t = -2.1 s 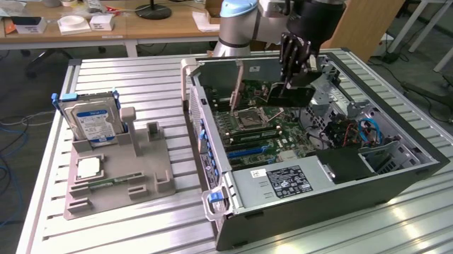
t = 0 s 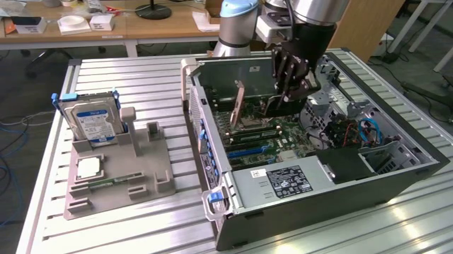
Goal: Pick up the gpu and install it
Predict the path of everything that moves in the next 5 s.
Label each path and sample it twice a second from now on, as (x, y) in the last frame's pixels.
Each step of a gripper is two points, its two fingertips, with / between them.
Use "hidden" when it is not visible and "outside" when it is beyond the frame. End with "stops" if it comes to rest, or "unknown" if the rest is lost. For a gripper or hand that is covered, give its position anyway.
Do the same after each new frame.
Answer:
graphics card: (269, 108) (268, 110) (267, 113) (265, 115) (264, 117) (262, 120) (260, 122) (258, 125) (256, 128) (254, 130) (253, 133)
gripper: (278, 103)/(281, 108) (277, 105)/(280, 110) (275, 107)/(279, 112) (275, 108)/(278, 113) (271, 112)/(275, 117) (270, 115)/(273, 120) (268, 118)/(271, 123) (266, 121)/(269, 126) (264, 124)/(266, 129) (261, 127)/(264, 132) (260, 130)/(263, 135)

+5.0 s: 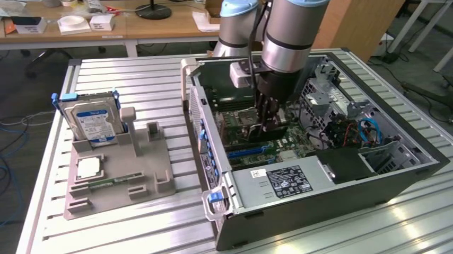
graphics card: (253, 133) (252, 134) (251, 135) (251, 136) (250, 138) (250, 139) (249, 140) stops
gripper: (260, 130)/(263, 135) (259, 132)/(261, 137) (257, 133)/(260, 138) (256, 133)/(259, 138) (256, 134)/(259, 139) (255, 135)/(258, 140) (254, 137)/(256, 142) stops

